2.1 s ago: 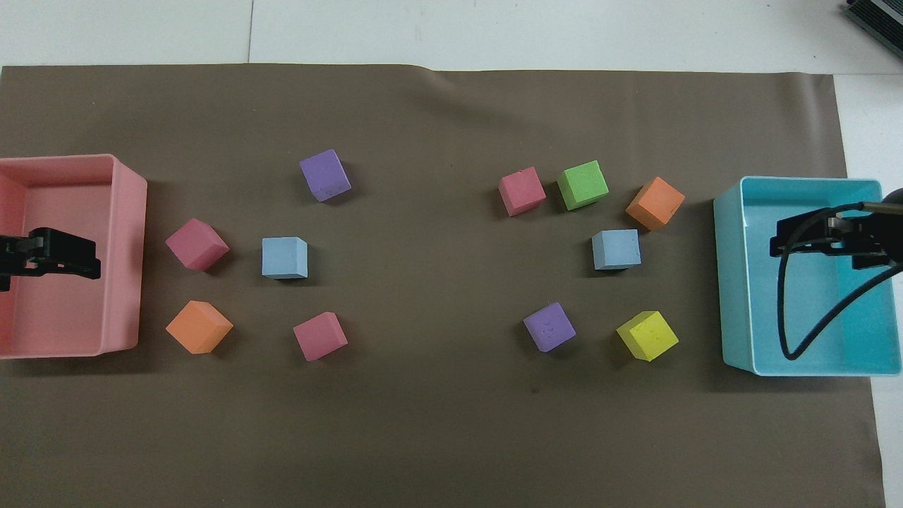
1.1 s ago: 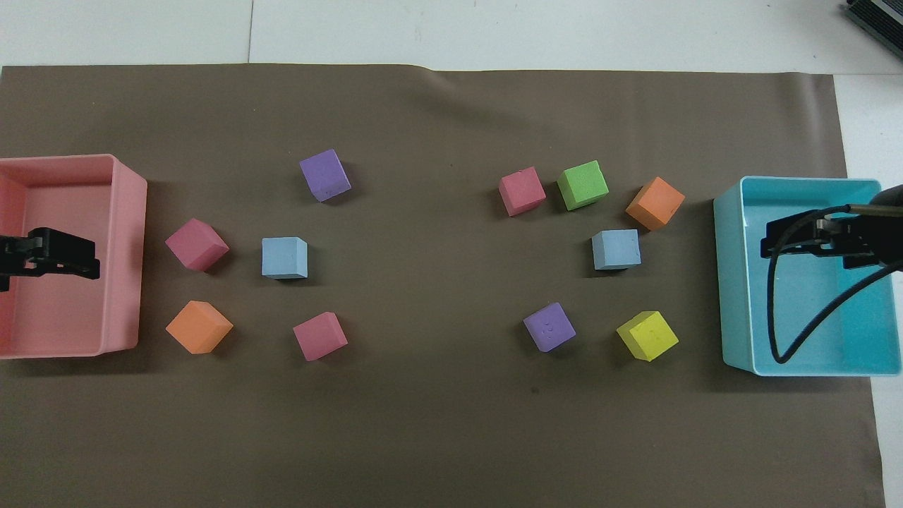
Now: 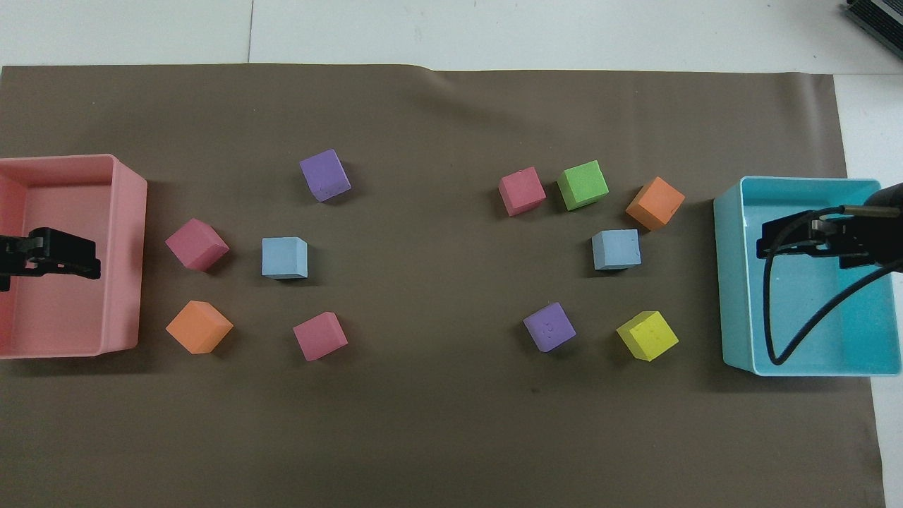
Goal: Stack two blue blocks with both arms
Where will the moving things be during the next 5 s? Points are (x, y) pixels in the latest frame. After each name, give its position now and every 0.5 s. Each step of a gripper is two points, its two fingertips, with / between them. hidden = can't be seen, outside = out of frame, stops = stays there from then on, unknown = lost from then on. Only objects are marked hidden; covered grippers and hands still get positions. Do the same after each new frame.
robot's right gripper: (843, 257)/(765, 248) (843, 257)/(765, 248) (818, 245)/(742, 239) (762, 215)/(695, 209) (699, 225)/(641, 223) (672, 232)/(620, 230) (644, 239)/(594, 239) (642, 242)/(593, 242) (634, 245)/(597, 245) (631, 245)/(600, 245) (625, 237)/(593, 239)

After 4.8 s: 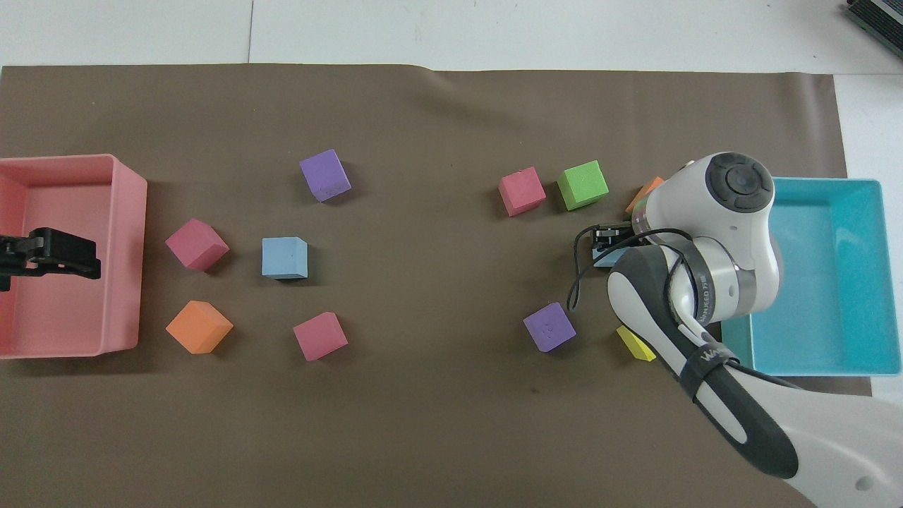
light blue block: (615, 247) (584, 243) (519, 262) hidden hidden hidden hidden (427, 303) stops
robot's left gripper: (86, 268)/outside (85, 268)/outside (92, 268)/(5, 280) (93, 268)/(6, 280) (91, 268)/(5, 280) (92, 268)/(5, 280) (92, 268)/(6, 279) (108, 269)/(24, 279) (242, 268)/(170, 277) (305, 281)/(248, 287) (313, 269)/(260, 273)
robot's right gripper: (632, 242)/(601, 242) (604, 234)/(571, 235) (536, 253)/(501, 255) (457, 297)/(423, 297) (439, 301)/(407, 301) (441, 302)/(409, 302) (442, 300)/(413, 300) (458, 289)/(410, 285) (504, 272)/(454, 262) (496, 266)/(474, 260) (493, 260)/(492, 260)

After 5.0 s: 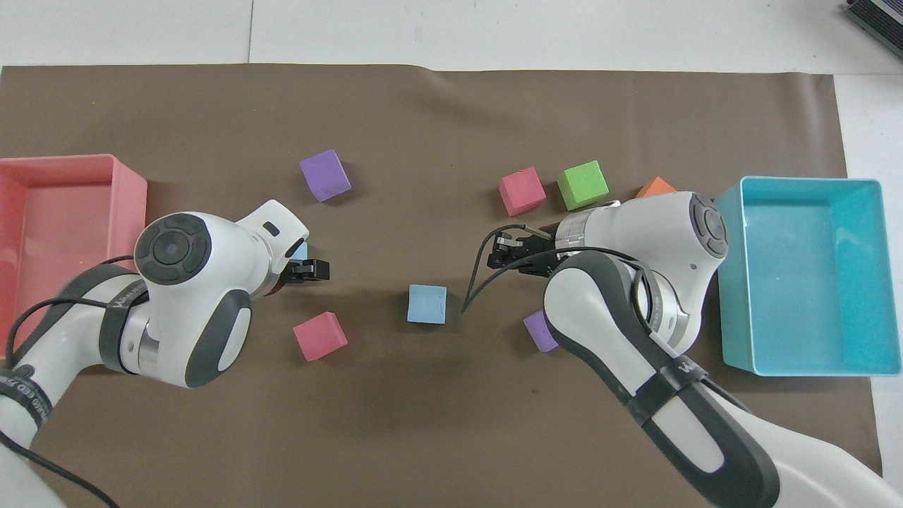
light blue block: (285, 258) (285, 258) (285, 258) (285, 258) (285, 258) (285, 256) (306, 254) (364, 277) (396, 293) (417, 301) (427, 303)
robot's left gripper: (312, 269)/(259, 272) (306, 257)/(254, 258) (304, 253)/(253, 255) (309, 253)/(260, 255) (303, 249)/(263, 250) (298, 243)/(267, 244) (307, 236)/(275, 238) (374, 261)/(341, 265) (402, 276)/(369, 280) (430, 285)/(395, 288) (440, 287)/(406, 291)
robot's right gripper: (493, 259)/(492, 259) (488, 267)/(488, 267) (470, 293)/(470, 293) (472, 298)/(471, 298) stops

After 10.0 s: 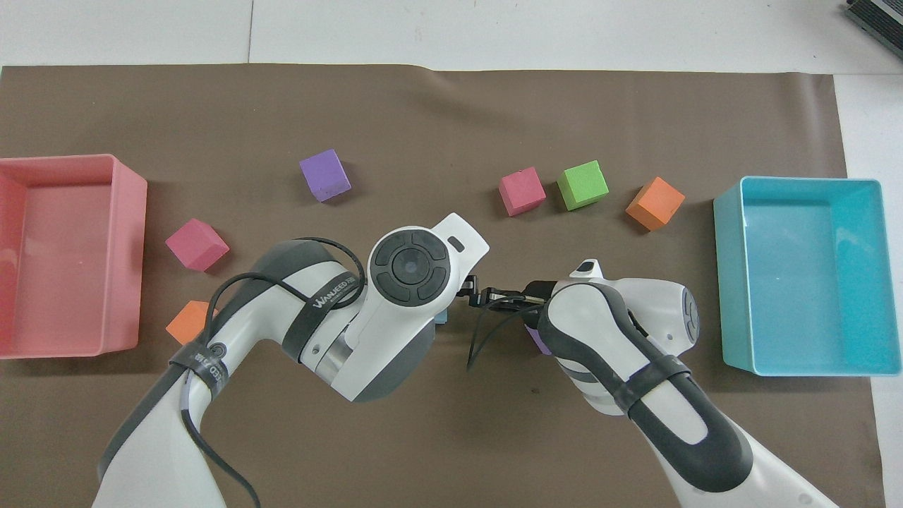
robot's left gripper: (452, 284)/(397, 284) (431, 264)/(371, 268) (345, 243)/(278, 255) (244, 243)/(169, 248) (179, 246)/(98, 247) (128, 250)/(41, 255) (129, 251)/(44, 257) (107, 250)/(21, 260) stops
robot's right gripper: (473, 299)/(473, 299) (473, 299)/(473, 298) (475, 290)/(474, 290) (497, 262)/(496, 262) (502, 256)/(502, 256) (523, 241)/(523, 241) (544, 238)/(544, 238) (591, 250)/(591, 250) (680, 262)/(679, 262) (765, 272)/(735, 272) (830, 260)/(758, 259)

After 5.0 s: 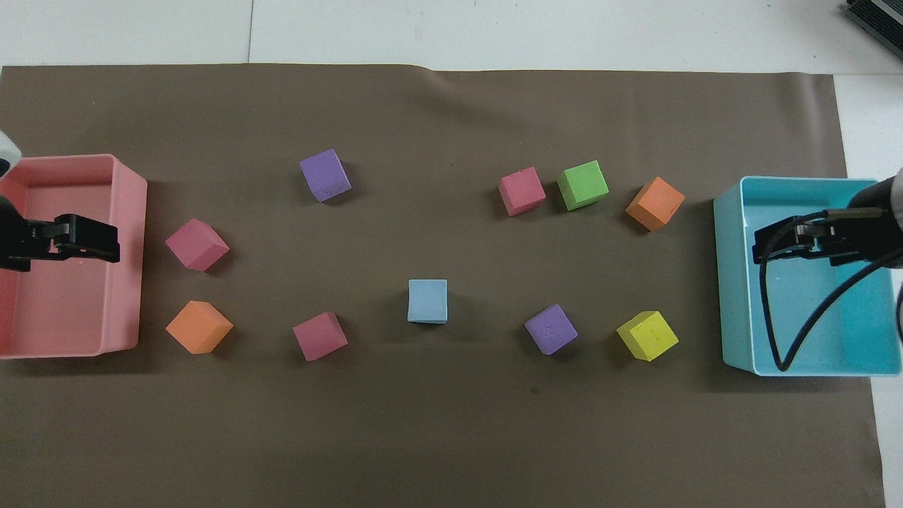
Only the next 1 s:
robot's right gripper: (833, 256)/(760, 255) (842, 243)/(764, 241) (849, 245)/(769, 241)

